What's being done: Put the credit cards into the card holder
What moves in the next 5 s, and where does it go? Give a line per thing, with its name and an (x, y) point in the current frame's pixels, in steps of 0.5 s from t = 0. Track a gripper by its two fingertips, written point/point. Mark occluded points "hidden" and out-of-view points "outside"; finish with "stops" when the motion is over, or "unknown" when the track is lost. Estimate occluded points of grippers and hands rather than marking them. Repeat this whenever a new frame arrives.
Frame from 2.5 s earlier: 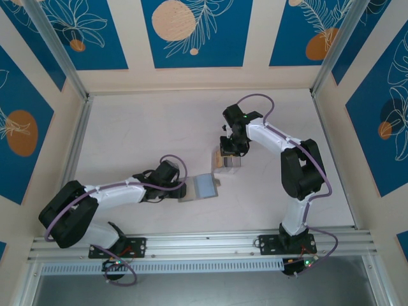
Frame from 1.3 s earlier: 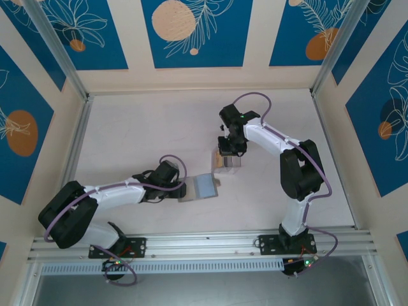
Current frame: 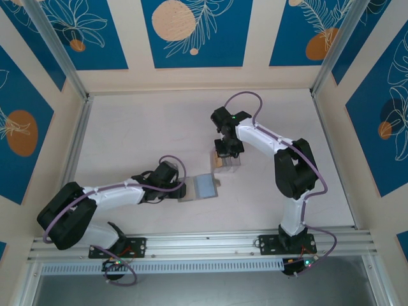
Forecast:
clear plastic card box: (225, 159) (226, 159) (226, 159) (226, 159) (226, 159) (226, 159) (226, 159) (229, 160) (230, 160) (232, 161) (233, 161)
black credit card: (226, 158) (227, 158) (228, 158) (228, 158) (228, 158) (228, 158) (228, 158) (231, 159) (232, 159) (234, 159) (237, 159)
robot's left gripper: (172, 190)/(183, 190) (172, 190)/(183, 190) (171, 188)/(183, 189) (171, 189)/(183, 189) (172, 190)/(183, 190) (172, 191)/(183, 191) (172, 188)/(184, 189) (195, 165)/(202, 166) (232, 157)/(233, 157) (239, 160)/(240, 160) (239, 163)/(240, 163)
robot's right gripper: (225, 156)/(227, 156) (232, 155)/(235, 155) (231, 156)/(236, 157) (230, 157)/(233, 157) (228, 155)/(231, 155) (228, 155)/(229, 155) (230, 154)/(231, 154) (238, 156)/(238, 156) (240, 154)/(240, 154) stops

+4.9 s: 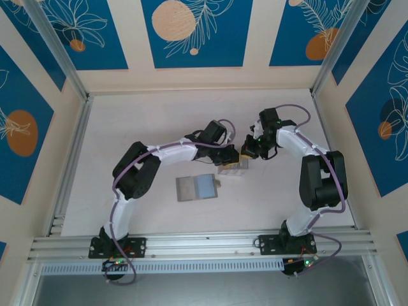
black credit card: (237, 159) (238, 159) (240, 159) (242, 159) (243, 159) (244, 159) (245, 158) (246, 155) (235, 156) (203, 173) (201, 175)
robot's left gripper: (239, 163)/(240, 162) (240, 163)/(241, 163) (240, 163)/(241, 163) (240, 163)/(241, 163) (241, 163)/(242, 162) (241, 163)/(242, 163) (241, 163)/(242, 163) (237, 162)/(240, 161) (208, 165)/(211, 164) (184, 184)/(188, 184) (180, 188)/(183, 189)
robot's right gripper: (242, 155)/(242, 155) (241, 154)/(244, 156) (242, 155)/(243, 156) (245, 155)/(245, 156) (244, 155)/(247, 156) (244, 155)/(248, 157) (246, 157)/(246, 157) (251, 153)/(251, 153) (236, 151)/(236, 151) (205, 174)/(205, 174) (202, 176)/(203, 177)

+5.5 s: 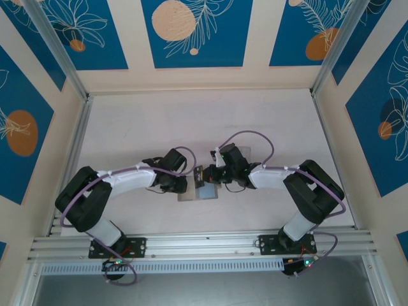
black credit card: (199, 177) (198, 177) (199, 179) (200, 179) (201, 179) (201, 178) (201, 180) (200, 184) (199, 187) (196, 188) (193, 188)
robot's right gripper: (202, 177)/(202, 177) (202, 176)/(202, 176) (201, 179)/(202, 179) (204, 179)/(205, 179) (206, 179)/(206, 179) (204, 178)/(204, 179) (204, 180)/(204, 180) (203, 184)/(204, 184) (203, 188)/(203, 188) (202, 189)/(202, 189) (196, 188)/(197, 189)

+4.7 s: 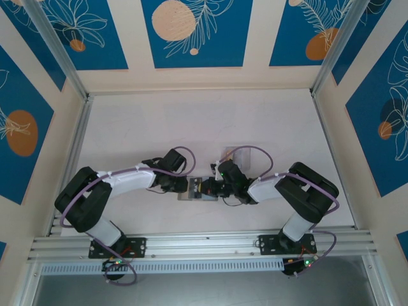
robot's right gripper: (200, 189)/(200, 189) (194, 189)/(195, 189) (194, 186)/(201, 187) (202, 187)/(202, 187) (199, 189)/(200, 189) (196, 188)/(199, 188) (201, 179)/(208, 178) (201, 182)/(206, 181) (197, 180)/(197, 180) (202, 179)/(208, 177) (204, 181)/(211, 179)

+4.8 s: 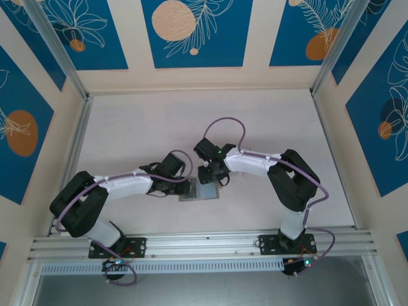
robot's left gripper: (182, 190)/(188, 190) (182, 190)/(188, 190) (182, 189)/(188, 190) (179, 191)/(189, 191) (183, 193)/(198, 200) (189, 187)/(207, 199) (185, 184)/(203, 195) (176, 191)/(194, 201) (176, 191)/(196, 200) (178, 188)/(197, 198) (170, 187)/(190, 194)
robot's right gripper: (204, 180)/(211, 177) (206, 180)/(208, 180) (201, 183)/(201, 183) (195, 182)/(199, 181) (192, 180)/(198, 181) (191, 179)/(198, 181) (187, 177)/(198, 180) (185, 174)/(198, 179) (185, 174)/(199, 180) (184, 173)/(199, 179) (189, 171)/(206, 174)

